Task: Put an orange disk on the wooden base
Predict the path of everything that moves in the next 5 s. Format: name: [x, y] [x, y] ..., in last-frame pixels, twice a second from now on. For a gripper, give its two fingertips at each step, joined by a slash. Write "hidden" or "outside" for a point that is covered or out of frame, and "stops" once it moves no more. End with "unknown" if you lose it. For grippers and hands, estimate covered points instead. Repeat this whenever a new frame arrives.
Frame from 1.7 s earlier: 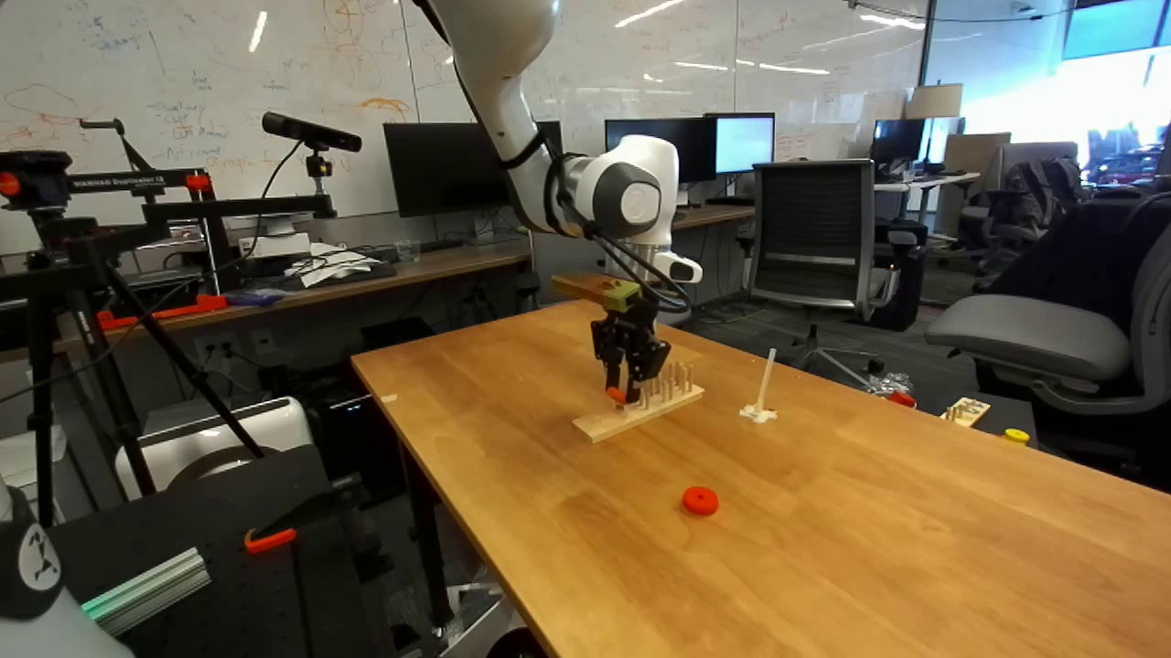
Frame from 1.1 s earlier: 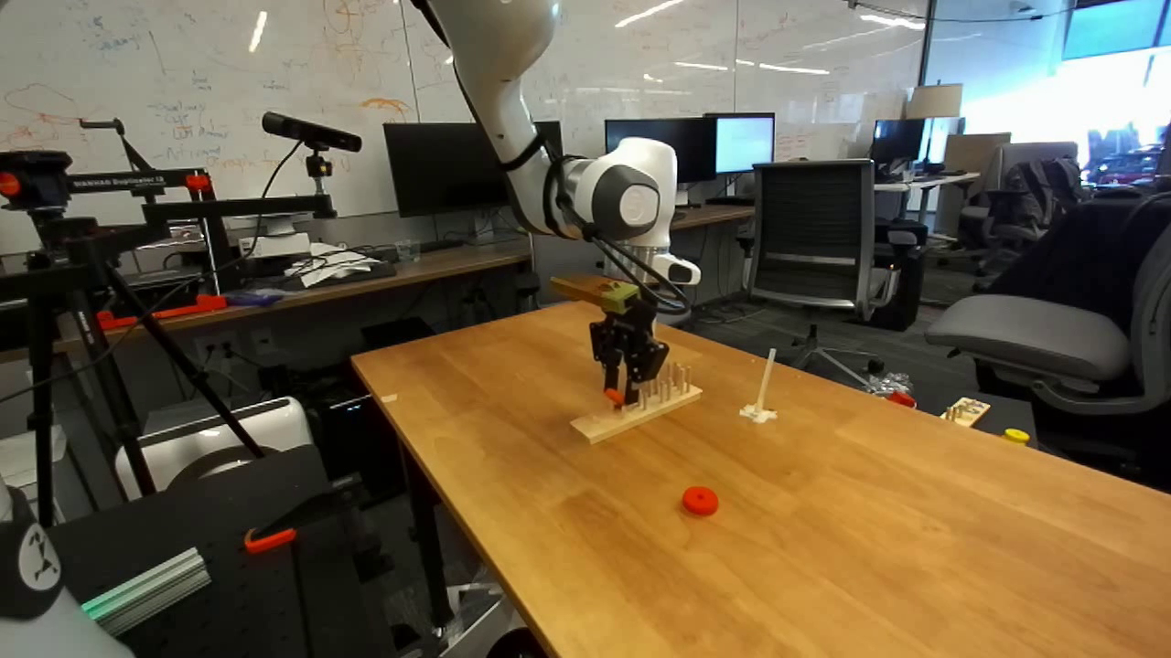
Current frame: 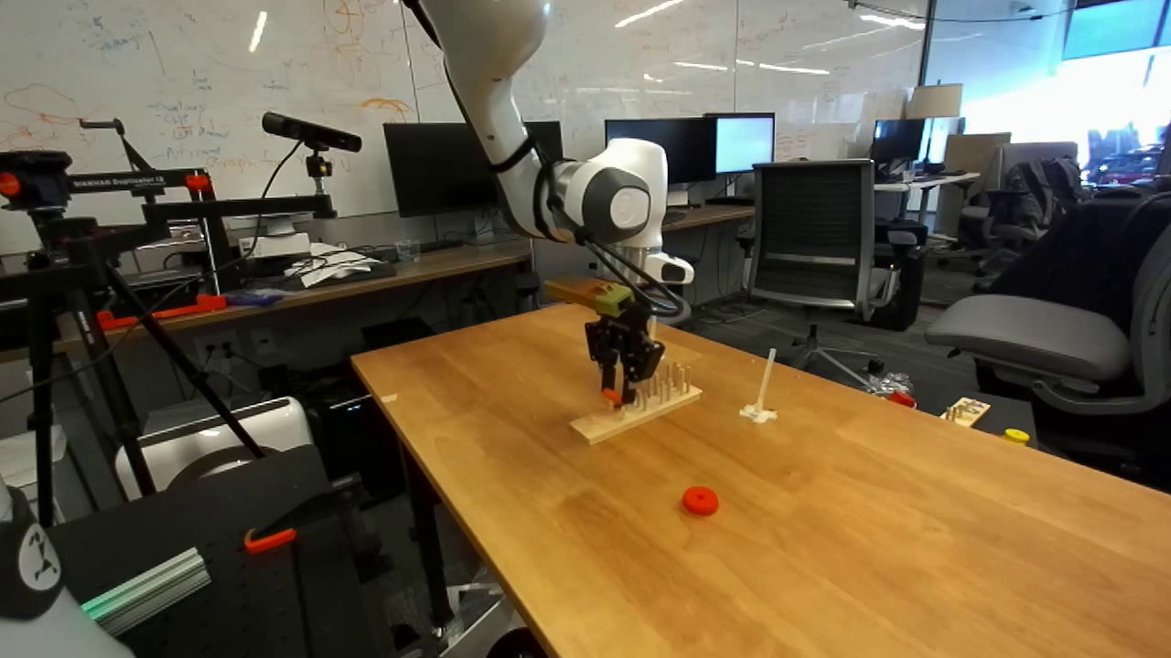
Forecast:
orange disk: [613, 395] [613, 400] [608, 404] [601, 402] [597, 400] [597, 402] [597, 404] [593, 409] [590, 409] [584, 411] [579, 412]
wooden base with pegs: [635, 409] [634, 412] [628, 416] [624, 419] [624, 419] [622, 419] [621, 420] [615, 424] [612, 426] stops
gripper: [628, 401]/[609, 392] [631, 405]/[612, 395] [625, 409]/[605, 399] [615, 406]/[596, 397] [612, 403]/[591, 394] [611, 406]/[590, 396] [612, 408]/[591, 398] [608, 412]/[587, 402] [605, 413]/[584, 404] [599, 414]/[578, 405] [595, 415]/[574, 406]

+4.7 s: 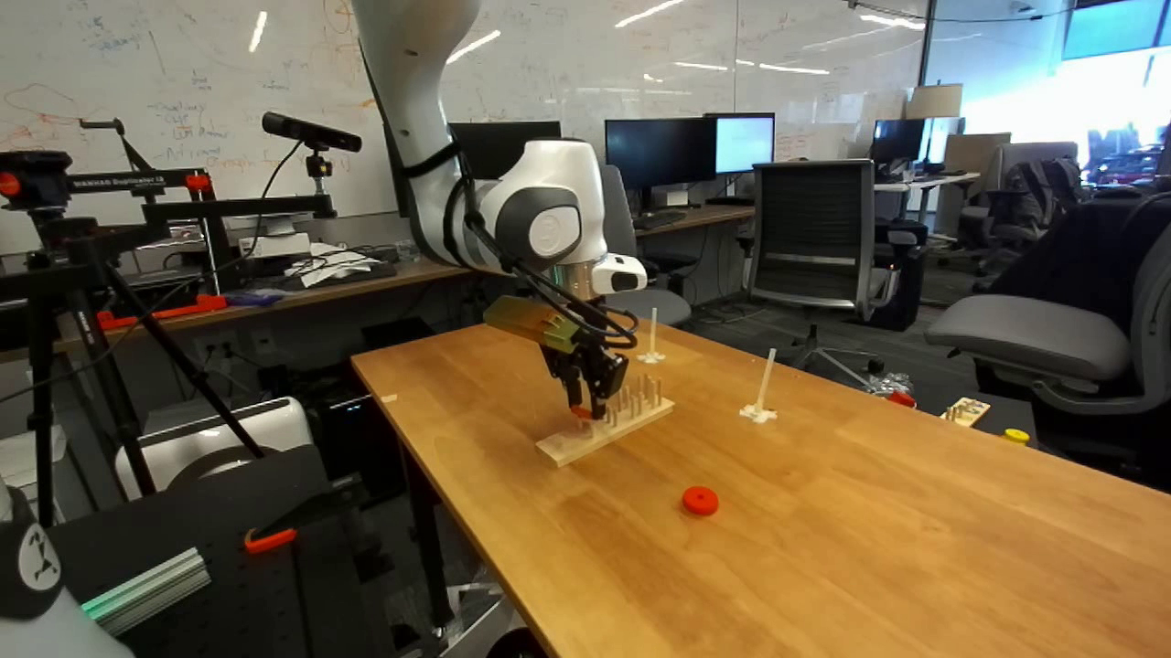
gripper: [597, 415]/[576, 405] [593, 416]/[572, 407] [589, 417]/[567, 408] [590, 420]/[568, 411] [595, 423]/[559, 409] [599, 422]/[549, 403] [593, 409]/[544, 391] [584, 408]/[534, 390] [576, 406]/[526, 390] [570, 406]/[520, 391] [568, 411]/[518, 395]

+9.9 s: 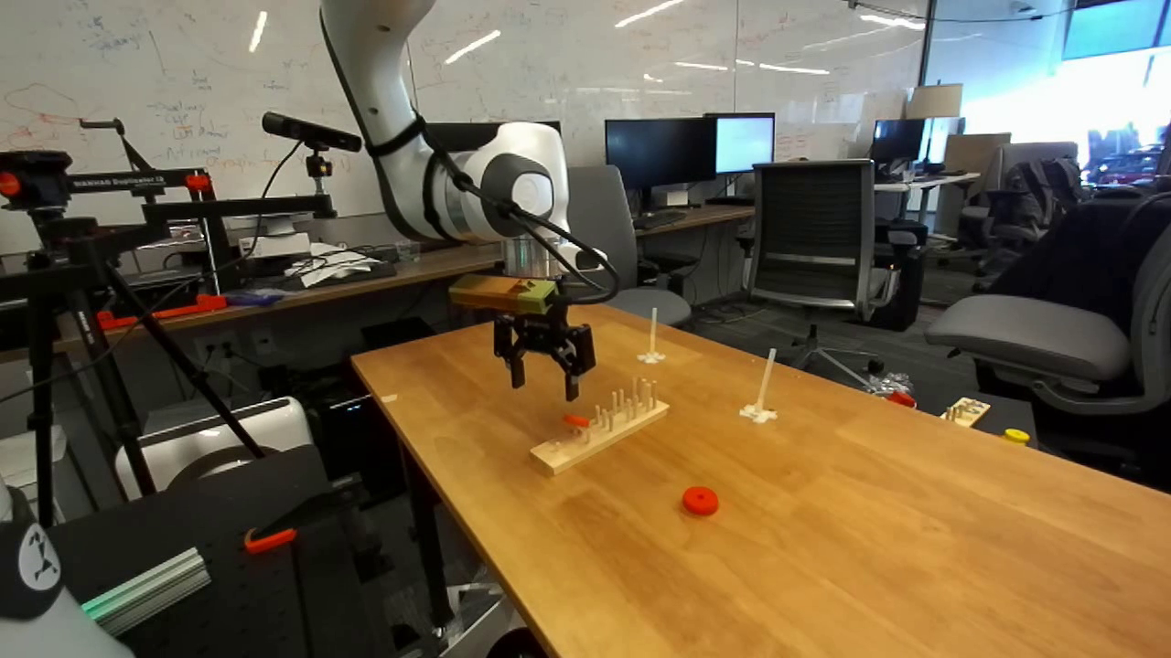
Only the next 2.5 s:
gripper: [570, 397]/[520, 386] [575, 407]/[525, 394] [572, 417]/[522, 404] [572, 422]/[522, 408] [592, 389]/[542, 375] [609, 329]/[557, 317]

